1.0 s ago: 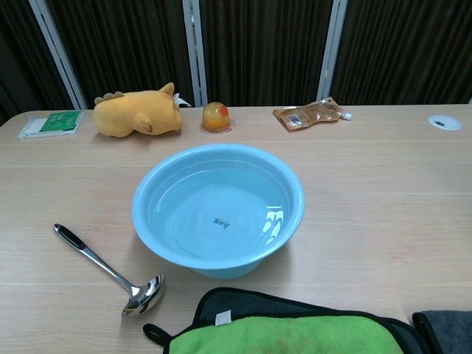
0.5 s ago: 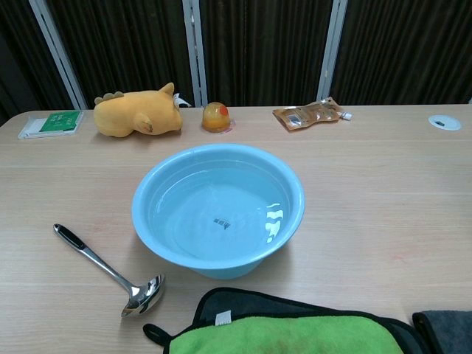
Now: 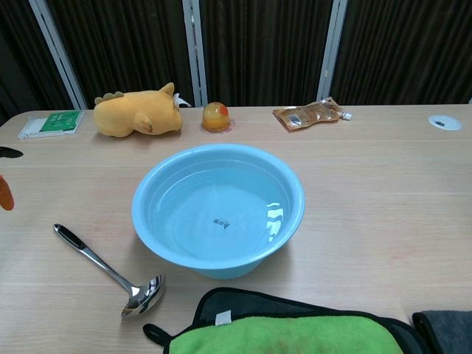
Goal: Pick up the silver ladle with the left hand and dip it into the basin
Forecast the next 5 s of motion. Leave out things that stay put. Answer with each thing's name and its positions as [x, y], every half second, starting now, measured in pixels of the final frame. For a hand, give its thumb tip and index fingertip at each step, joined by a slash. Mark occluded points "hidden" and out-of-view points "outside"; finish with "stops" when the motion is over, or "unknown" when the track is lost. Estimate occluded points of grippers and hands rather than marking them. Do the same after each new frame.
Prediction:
silver ladle: [115, 274] [115, 274] [115, 274] [115, 274] [116, 273] [120, 268] [110, 268] [96, 272] [115, 242] [149, 199] [187, 203]
left robot hand: [0, 232]/[10, 209] [49, 260]/[55, 244] [64, 263]/[72, 247] [79, 263]/[89, 246] [91, 264]/[99, 248] [91, 257]/[93, 251] [68, 253]/[70, 246] [39, 249]/[42, 241] [58, 217]/[62, 208] [103, 180]/[105, 173] [144, 185]/[145, 179]

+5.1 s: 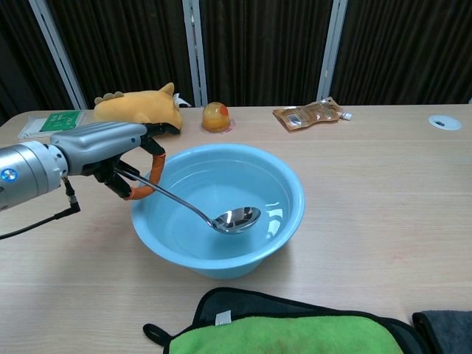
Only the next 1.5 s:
silver ladle: [195, 206] [201, 209] [180, 193] [158, 177]
left robot hand: [152, 188]/[153, 182] [162, 194]/[162, 188] [137, 174]/[138, 167] [112, 153]/[114, 146]

